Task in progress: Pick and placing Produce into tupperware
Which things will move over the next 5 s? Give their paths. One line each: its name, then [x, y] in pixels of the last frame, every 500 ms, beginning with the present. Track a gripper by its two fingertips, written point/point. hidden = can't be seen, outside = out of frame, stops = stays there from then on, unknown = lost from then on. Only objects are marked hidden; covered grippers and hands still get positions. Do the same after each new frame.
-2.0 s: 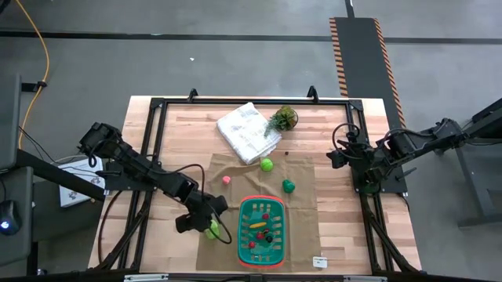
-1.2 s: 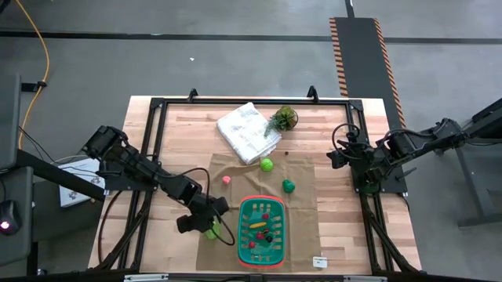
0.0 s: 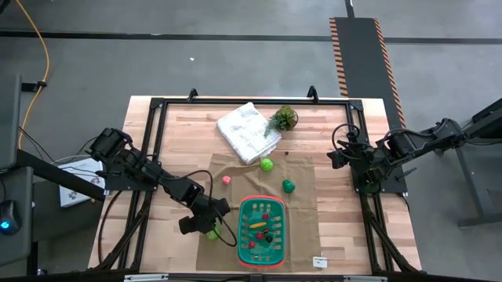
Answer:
light green toy cabbage: [213, 230] [213, 230] [213, 230] [213, 230] [213, 230] [213, 230] [216, 231] [220, 233] [222, 233] [226, 232] [238, 224]
robot's left gripper: [221, 225]/[205, 233] [218, 226]/[206, 232] [218, 227]/[207, 232] [218, 227]/[207, 232] [218, 227]/[207, 232] [218, 227]/[207, 232] [219, 227]/[209, 232] [226, 231]/[216, 236] [226, 230]/[216, 236] [228, 227]/[218, 234] [241, 219]/[230, 228]

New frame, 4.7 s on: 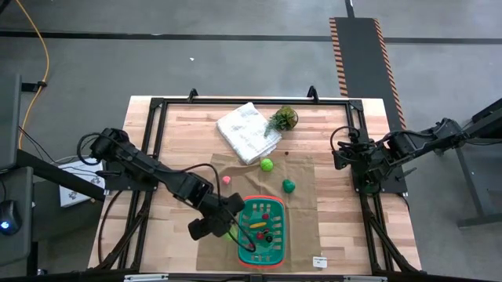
light green toy cabbage: [229, 232] [243, 219] [254, 217] [264, 219] [267, 226] [268, 226] [267, 227] [264, 227] stops
robot's left gripper: [233, 225]/[222, 232] [246, 211]/[237, 220] [256, 209]/[248, 219] [266, 213]/[259, 224] [268, 220]/[262, 231] [268, 221]/[264, 232] [264, 222]/[261, 233] [262, 223]/[259, 233] [262, 222]/[259, 234] [261, 225]/[258, 235] [270, 220]/[268, 226]

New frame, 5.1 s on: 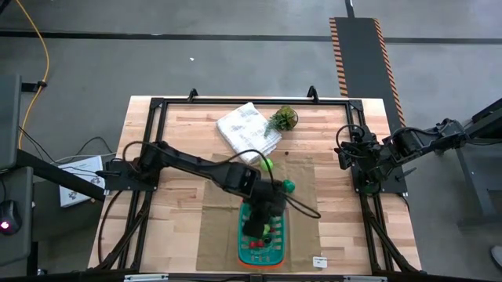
robot's left gripper: [273, 218]/[271, 223] [269, 201]/[269, 201] [252, 180]/[252, 180] [222, 138]/[222, 138] [211, 142]/[211, 142] [212, 142]/[212, 142] [213, 141]/[213, 141] [213, 133]/[213, 133] [210, 137]/[210, 137] stops
robot's right gripper: [334, 149]/[340, 145] [332, 154]/[337, 150] [326, 159]/[331, 154] [317, 155]/[320, 150] [301, 143]/[304, 139] [297, 133]/[304, 130] [305, 146]/[311, 145] [306, 158]/[312, 155] [303, 163]/[309, 159] [298, 166]/[304, 162] [295, 170]/[300, 165]

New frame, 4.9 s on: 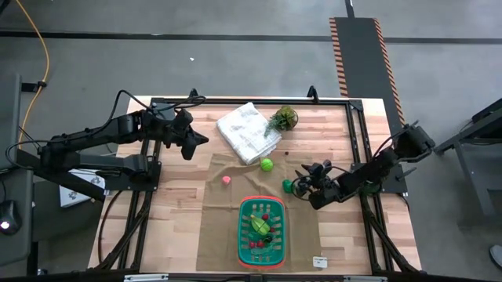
robot's left gripper: [208, 140]/[208, 140] [207, 141]/[207, 141] [207, 141]/[207, 141] [207, 146]/[207, 146] stops
robot's right gripper: [295, 170]/[301, 165] [296, 186]/[300, 180] [298, 202]/[301, 195] [295, 203]/[301, 197] [294, 198]/[300, 194] [294, 204]/[302, 198] [293, 202]/[302, 197] [291, 194]/[301, 190] [289, 166]/[299, 164] [289, 160]/[300, 157] [283, 160]/[293, 156]

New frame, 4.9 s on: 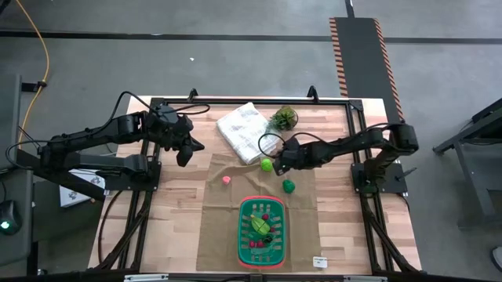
robot's right gripper: [283, 161]/[293, 157] [280, 155]/[290, 152] stops

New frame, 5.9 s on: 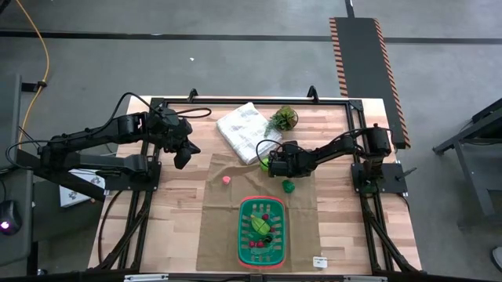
robot's left gripper: [200, 151]/[200, 151] [200, 151]/[200, 151] [200, 151]/[200, 151] [200, 151]/[200, 151] [200, 151]/[200, 151] [200, 151]/[200, 151] [200, 151]/[200, 151] [199, 146]/[199, 146] [191, 140]/[191, 140] [188, 143]/[188, 143] [184, 145]/[184, 145]
robot's right gripper: [284, 154]/[290, 154] [284, 155]/[290, 154] [285, 155]/[289, 155] [286, 155]/[288, 155] [281, 153]/[282, 153] [280, 151]/[281, 151] [275, 143]/[276, 142] [269, 162]/[270, 160] [251, 201]/[252, 199] [260, 231]/[260, 229] [261, 233]/[261, 231]

